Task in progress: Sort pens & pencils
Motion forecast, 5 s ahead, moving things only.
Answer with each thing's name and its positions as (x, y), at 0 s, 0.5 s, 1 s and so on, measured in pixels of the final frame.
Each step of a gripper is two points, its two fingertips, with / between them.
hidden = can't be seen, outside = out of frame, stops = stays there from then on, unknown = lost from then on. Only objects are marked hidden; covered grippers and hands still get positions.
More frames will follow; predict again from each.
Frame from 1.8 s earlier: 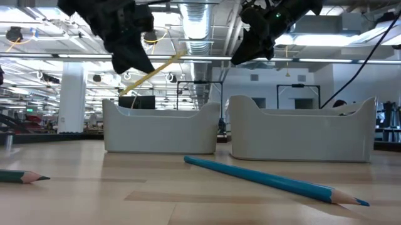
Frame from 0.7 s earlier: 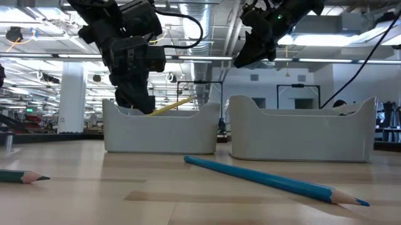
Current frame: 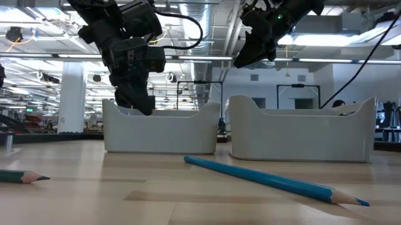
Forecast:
robot's left gripper: (151, 112)/(151, 112) (156, 91)/(156, 91) (137, 34)/(137, 34) (84, 31)/(84, 31) (45, 79)/(23, 72) outside outside outside outside outside outside

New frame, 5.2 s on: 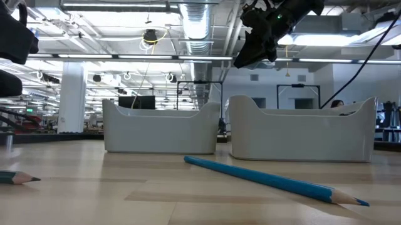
dark green pencil: (13, 178) (39, 165) (41, 156) (42, 147) (74, 117) (126, 94) (158, 83) (171, 83) (166, 92) (167, 103) (172, 111)
robot's left gripper: outside outside outside outside (21, 114)/(20, 114) (101, 92)/(101, 92) (137, 72)/(136, 72) (154, 82)/(154, 82) (149, 84)/(149, 84) (145, 102)/(145, 103) (147, 123)/(146, 123)
robot's right gripper: (234, 65)/(236, 67) (234, 65)/(236, 67) (234, 65)/(236, 67) (234, 65)/(236, 67) (234, 65)/(236, 67) (235, 66)/(237, 68) (242, 73)/(244, 74) (255, 82)/(256, 83) (259, 84)/(260, 85) stops

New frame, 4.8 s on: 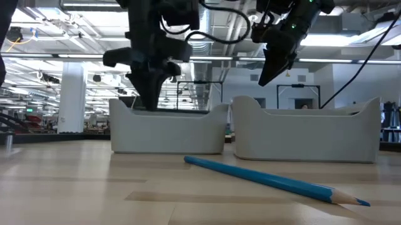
robot's left gripper: (152, 108)/(151, 108) (144, 134)/(144, 134) (138, 134)/(137, 134) (130, 129)/(125, 129) (131, 96)/(126, 95) (180, 56)/(174, 55) (202, 78)/(196, 79) (218, 71)/(211, 73) (227, 95)/(219, 97) (227, 89)/(218, 91) (221, 107)/(205, 112)
robot's right gripper: (260, 85)/(261, 86) (259, 84)/(260, 85) (258, 84)/(259, 85) (258, 84)/(259, 85) (257, 83)/(258, 85) stops

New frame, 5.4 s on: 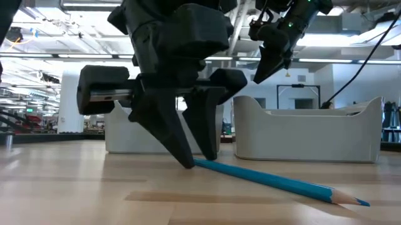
blue pencil: (276, 181) (277, 182) (278, 182) (278, 182) (277, 177) (256, 170) (226, 125) (218, 56) (185, 77) (171, 89) (169, 106)
robot's left gripper: (212, 156)/(193, 163) (208, 159)/(189, 165) (191, 166)/(174, 169) (185, 168)/(180, 169) (185, 168)/(184, 168) (181, 162)/(180, 162) (156, 118)/(155, 118) (171, 53)/(171, 53) (151, 73)/(151, 73) (139, 79)/(138, 79) (137, 100)/(137, 100)

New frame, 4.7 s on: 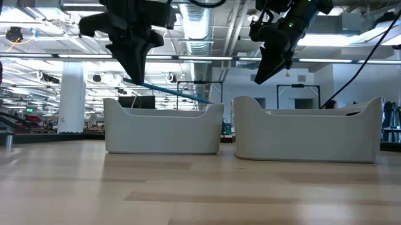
blue pencil: (169, 91) (169, 115) hidden hidden hidden hidden hidden hidden hidden hidden hidden
robot's left gripper: (138, 82)/(138, 82) (141, 107)/(141, 107) (135, 119)/(134, 119) (136, 119)/(132, 120) (140, 77)/(137, 77) (143, 44)/(141, 45) (138, 34)/(138, 35) (120, 23)/(121, 22) (108, 36)/(109, 35) (102, 48)/(103, 47) (106, 55)/(107, 54)
robot's right gripper: (256, 82)/(257, 84) (255, 82)/(257, 84) (255, 82)/(256, 83) (255, 82)/(256, 83) (262, 63)/(264, 65) (268, 36)/(268, 38) (271, 30)/(272, 31) (300, 11)/(301, 14) (319, 18)/(319, 21) (325, 27)/(326, 30) (316, 43)/(317, 46)

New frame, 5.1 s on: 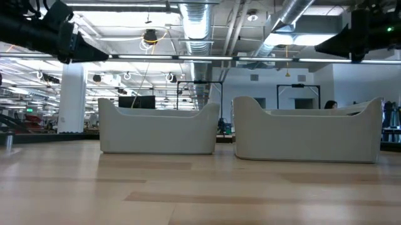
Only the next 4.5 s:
robot's left gripper: (107, 58)/(108, 57) (106, 62)/(107, 61) (107, 65)/(107, 64) (106, 66)/(107, 65) (106, 66)/(107, 65) (107, 70)/(108, 69) (108, 68)/(107, 66) (109, 55)/(107, 53) (106, 64)/(104, 62) (106, 64)/(104, 62)
robot's right gripper: (315, 46)/(316, 48) (309, 55)/(310, 58) (309, 59)/(309, 62) (305, 70)/(306, 72) stops

